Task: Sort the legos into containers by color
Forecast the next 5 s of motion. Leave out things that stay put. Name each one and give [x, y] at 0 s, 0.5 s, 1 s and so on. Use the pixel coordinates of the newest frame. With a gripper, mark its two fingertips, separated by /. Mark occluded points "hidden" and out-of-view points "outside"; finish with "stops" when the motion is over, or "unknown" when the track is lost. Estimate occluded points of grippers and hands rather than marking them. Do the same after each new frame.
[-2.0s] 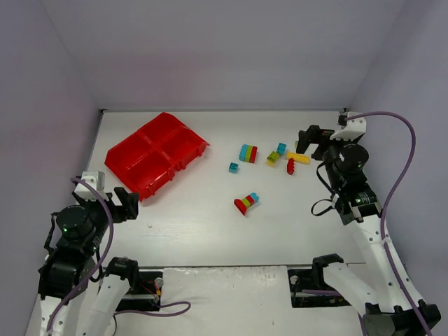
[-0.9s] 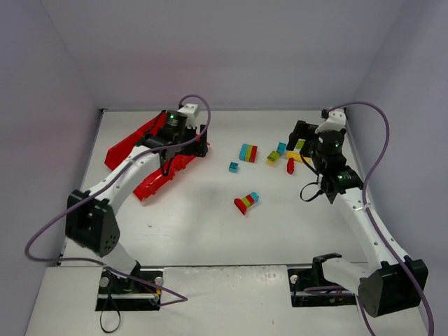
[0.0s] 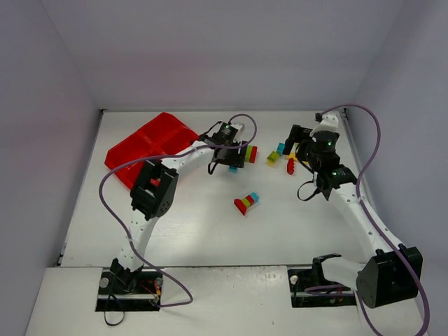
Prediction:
small blue square brick: [233, 167] [233, 167] hidden [130, 141] [127, 154] [124, 163] hidden hidden hidden hidden hidden
red curved brick: [290, 166] [290, 166] [290, 166] [290, 166] [290, 166] [290, 166] [290, 166] [290, 166] [290, 167] [275, 148] [249, 145]
robot's left gripper: [228, 163]/[243, 166] [230, 167]/[237, 169] [211, 144]/[218, 145] [126, 138]/[133, 136] [126, 153]/[132, 151] [121, 152]/[136, 147] [155, 135]/[171, 133] [171, 144]/[187, 144] [177, 146]/[193, 146] [193, 139]/[209, 139] [224, 136]/[236, 135]
robot's right gripper: [286, 141]/[313, 146] [288, 142]/[315, 147] [287, 142]/[314, 147] [280, 146]/[305, 150] [279, 146]/[304, 150] [286, 147]/[310, 152] [294, 146]/[311, 153] [287, 161]/[301, 167] [288, 167]/[295, 170] [273, 151]/[279, 151] [243, 149]/[248, 147]

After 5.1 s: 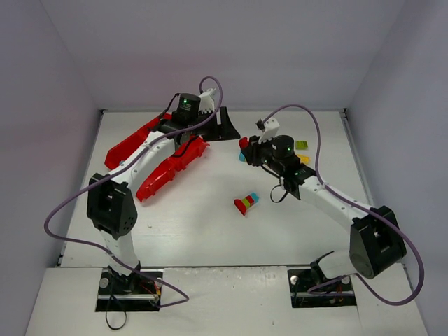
red curved brick: [244, 145] [241, 146] [235, 145] [208, 136] hidden hidden hidden hidden hidden hidden hidden
robot's left gripper: [226, 136]/[238, 135] [234, 140]/[246, 137] [241, 144]/[245, 143] [194, 127]/[199, 125] [159, 118]/[166, 117] [153, 126]/[168, 123] [156, 117]/[172, 114] [181, 143]/[198, 143] [187, 145]/[203, 145] [188, 148]/[204, 148] [196, 137]/[212, 136]
robot's right gripper: [242, 149]/[247, 147] [239, 151]/[244, 149] [237, 151]/[245, 148] [240, 152]/[259, 147] [259, 149]/[279, 146] [272, 149]/[292, 149] [289, 145]/[307, 150] [295, 143]/[313, 148] [294, 147]/[311, 149] [297, 146]/[307, 146] [292, 133]/[302, 131]

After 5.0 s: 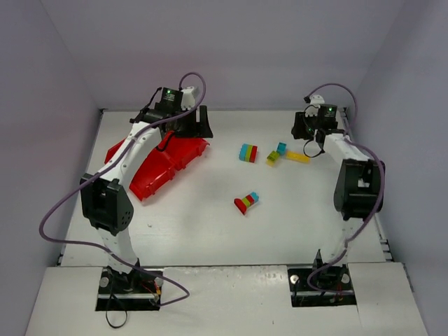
lime green curved brick: hidden [239, 136] [227, 143] [226, 144] [214, 147] [180, 152] [151, 168] [145, 179] [145, 183] stops
robot's left gripper: [196, 137]/[212, 136] [210, 131]/[224, 128] [220, 137]/[232, 132] [225, 146]/[232, 143] [227, 146]/[230, 145] [185, 149]/[190, 148] [142, 170]/[147, 168] [137, 177]/[147, 175] [137, 166]/[151, 162] [158, 148]/[171, 146] [161, 149]/[174, 148]
robot's right gripper: [292, 133]/[302, 131] [239, 140]/[247, 133] [225, 148]/[233, 140] [224, 148]/[232, 140] [223, 150]/[234, 140] [233, 145]/[251, 135] [264, 146]/[286, 147] [278, 145]/[300, 150] [298, 148]/[318, 156] [295, 144]/[315, 140] [288, 159]/[306, 152]

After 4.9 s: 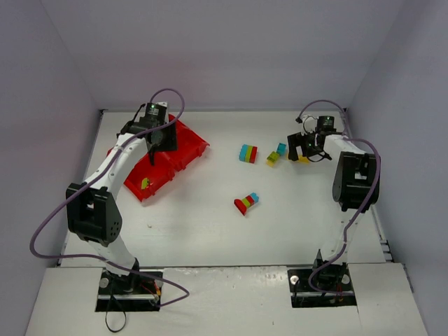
long yellow plate: [298, 158] [297, 159] [293, 166] [283, 145] [251, 145] [244, 148] [240, 149] [211, 145] [184, 140] [181, 148] [182, 151]
robot's left gripper: [160, 149]/[173, 148] [164, 150]/[177, 149] [171, 152]/[184, 151] [194, 144]/[209, 143] [223, 140]/[236, 138] [231, 143]/[242, 140] [236, 143]/[239, 142] [208, 137]/[210, 136] [173, 129]/[176, 128] [167, 133]/[177, 132] [167, 128]/[179, 127]
robot's right gripper: [289, 158]/[307, 151] [288, 163]/[304, 158] [292, 170]/[298, 169] [283, 151]/[290, 148] [250, 152]/[256, 148] [244, 155]/[249, 151] [240, 158]/[246, 154] [236, 161]/[252, 150] [253, 150]/[270, 145] [265, 150]/[283, 151] [272, 141]/[289, 147]

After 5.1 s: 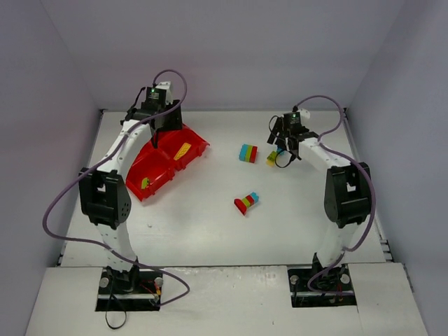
blue rounded brick: [281, 148] [281, 148] [270, 136] [253, 137] [238, 140] [237, 138] [231, 136] [173, 133] [127, 159] [128, 160] [139, 153]
robot's left gripper: [167, 127]/[181, 126] [179, 141]/[193, 141] [188, 138]/[203, 138] [216, 131]/[230, 124] [231, 133]/[242, 123] [235, 140]/[246, 130] [239, 137]/[243, 132] [174, 130]/[180, 126] [119, 155]/[127, 151] [118, 159]/[127, 155] [114, 147]/[132, 140]
robot's right gripper: [272, 141]/[289, 148] [277, 149]/[284, 152] [274, 140]/[281, 141] [243, 145]/[249, 141] [238, 146]/[244, 142] [237, 143]/[243, 139] [235, 141]/[245, 134] [235, 143]/[255, 135] [248, 146]/[269, 145] [253, 146]/[274, 146] [264, 149]/[282, 152]

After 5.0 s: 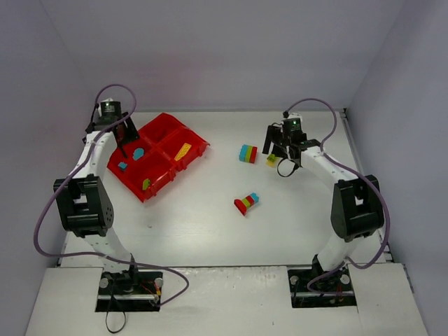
lime green square brick: [274, 157] [274, 157] [274, 157] [274, 157] [267, 143] [251, 123] [244, 127] [238, 130] [237, 130] [239, 132] [240, 136]
small yellow brick: [270, 162] [270, 162] [270, 162] [271, 162] [264, 145] [245, 122] [237, 126] [230, 130] [230, 130] [230, 133] [225, 139]
robot's left gripper: [116, 146]/[133, 138] [144, 144]/[163, 139] [149, 145]/[167, 141] [155, 145]/[174, 142] [175, 140]/[192, 138] [205, 130]/[217, 128] [219, 124]/[229, 125] [228, 128]/[234, 130] [232, 128]/[234, 129] [232, 130]/[233, 132] [223, 136]/[225, 138]
robot's right gripper: [264, 149]/[282, 153] [265, 150]/[281, 156] [266, 155]/[279, 160] [270, 155]/[277, 158] [268, 132]/[275, 134] [245, 124]/[250, 121] [236, 130]/[238, 127] [236, 131]/[236, 127] [235, 132]/[235, 128] [238, 134]/[237, 131] [241, 136]/[241, 133]

